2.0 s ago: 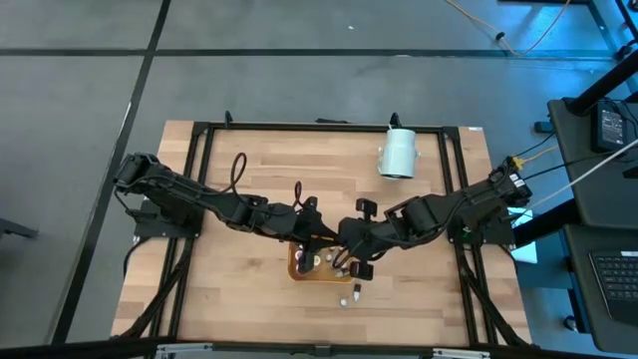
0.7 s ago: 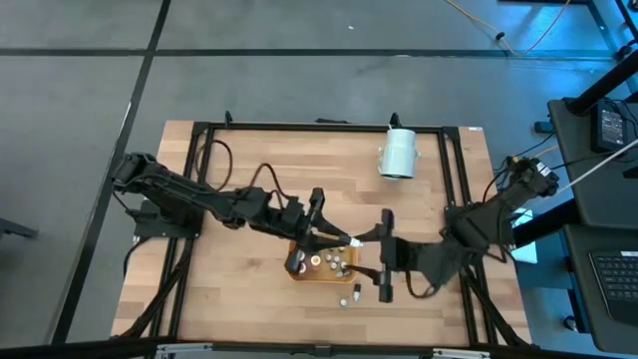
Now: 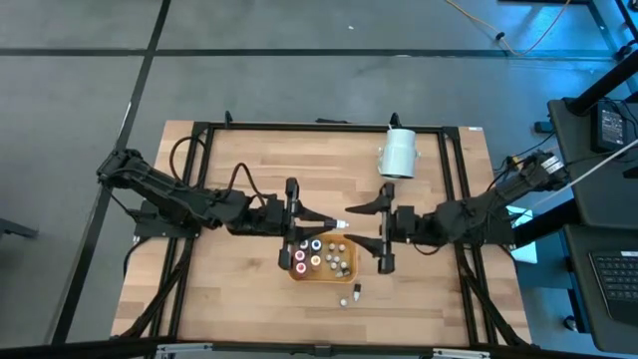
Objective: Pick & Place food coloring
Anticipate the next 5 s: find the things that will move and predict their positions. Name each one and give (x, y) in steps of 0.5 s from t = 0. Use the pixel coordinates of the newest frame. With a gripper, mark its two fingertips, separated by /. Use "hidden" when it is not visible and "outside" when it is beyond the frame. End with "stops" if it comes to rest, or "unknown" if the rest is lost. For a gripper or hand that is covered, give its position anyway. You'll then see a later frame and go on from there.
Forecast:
small white-capped food coloring bottle: (337, 223) (337, 220) (337, 220) (336, 222) (327, 255) stops
robot's left gripper: (333, 221)/(332, 227) (333, 218)/(333, 224) (334, 217)/(334, 223) (334, 216)/(333, 224) (334, 215)/(334, 224) (334, 217)/(334, 226) (334, 217)/(334, 226) (334, 217)/(334, 226) (325, 229)/(325, 237) (319, 230)/(319, 238) (315, 234)/(315, 242)
robot's right gripper: (345, 236)/(346, 212) (342, 232)/(341, 213) (340, 227)/(339, 217) (339, 223)/(339, 218) (338, 223)/(338, 220) (337, 229)/(337, 225) (337, 230)/(337, 226) (338, 230)/(337, 226) (368, 267)/(367, 254) (378, 290)/(370, 276) (363, 291)/(355, 281)

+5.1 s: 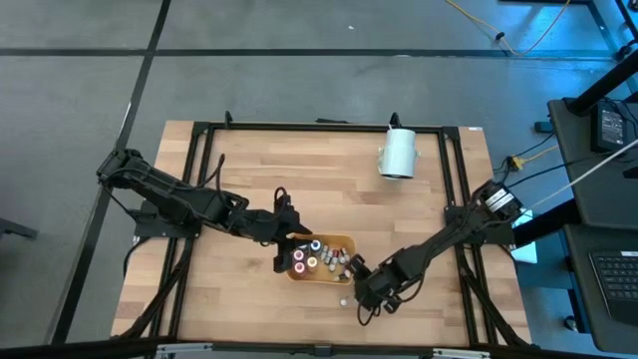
small dark food coloring bottle: hidden hidden (364, 293) (352, 239) (334, 231) (327, 235) (323, 233) (321, 233) (324, 240) (327, 247) hidden
robot's left gripper: (313, 234)/(313, 241) (312, 234)/(312, 241) (312, 234)/(312, 241) (326, 232)/(326, 240) (325, 227)/(325, 235) (321, 232)/(321, 240) (321, 230)/(321, 238) (321, 233)/(321, 236) (322, 232)/(322, 236) (327, 245)/(327, 248) (335, 265)/(334, 268)
robot's right gripper: (364, 294)/(356, 284) (361, 294)/(357, 289) (370, 291)/(368, 287) (357, 245)/(358, 241) (340, 235)/(341, 232) (333, 238)/(334, 234) (328, 235)/(328, 231) (325, 236)/(326, 232) (337, 246)/(338, 232) (372, 218)/(379, 201) (371, 222)/(378, 204)

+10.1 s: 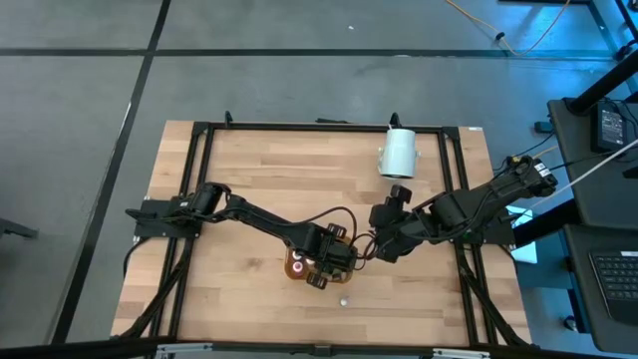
robot's left gripper: (336, 257)/(334, 263) (336, 257)/(334, 263) (336, 255)/(334, 261) (335, 254)/(333, 262) (336, 244)/(332, 257) (343, 246)/(338, 260) (358, 284)/(353, 300) (355, 297)/(352, 312) (349, 296)/(345, 311) stops
robot's right gripper: (370, 231)/(375, 213) (372, 241)/(377, 223) (372, 241)/(377, 223) (372, 242)/(377, 224) (372, 242)/(377, 224) (374, 243)/(379, 226) (395, 268)/(397, 248) (406, 285)/(408, 264) (404, 283)/(407, 263) stops

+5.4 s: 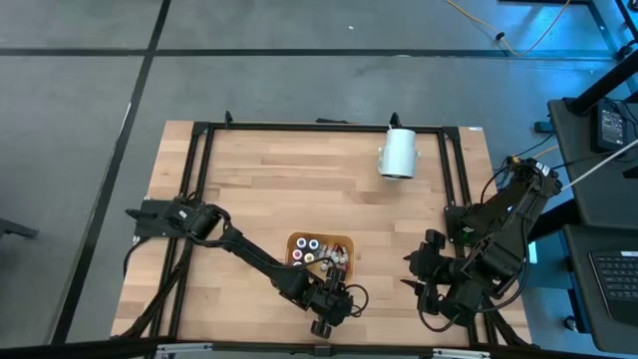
robot's left gripper: (346, 299)/(342, 313) (346, 299)/(343, 310) (346, 301)/(344, 306) (346, 302)/(346, 305) (341, 275)/(341, 278) (334, 268)/(335, 270) (336, 265)/(337, 268) (335, 267)/(335, 269) stops
robot's right gripper: (402, 280)/(405, 260) (402, 280)/(405, 260) (402, 280)/(405, 260) (402, 280)/(406, 260) (403, 275)/(407, 255) (399, 265)/(404, 246) (395, 257)/(401, 238) stops

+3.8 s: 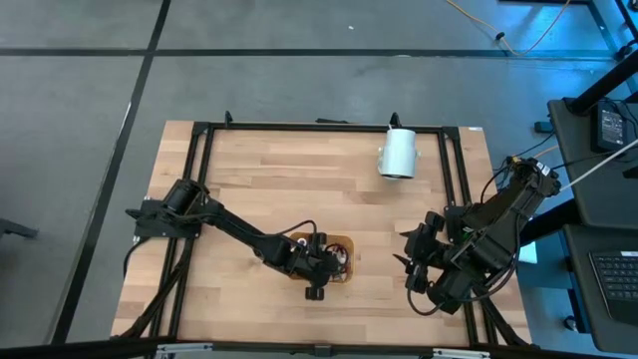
robot's left gripper: (333, 267)/(333, 270) (333, 265)/(333, 270) (333, 265)/(332, 270) (338, 262)/(337, 269) (317, 230)/(316, 237) (276, 221)/(274, 228) (254, 213)/(251, 219) (250, 206)/(248, 212) stops
robot's right gripper: (395, 254)/(401, 236) (395, 256)/(402, 237) (396, 256)/(402, 237) (396, 256)/(402, 237) (390, 258)/(396, 239) (357, 265)/(357, 247) (376, 244)/(374, 228) (394, 234)/(390, 219) (401, 228)/(397, 214) (405, 224)/(403, 208) (405, 225)/(403, 207)

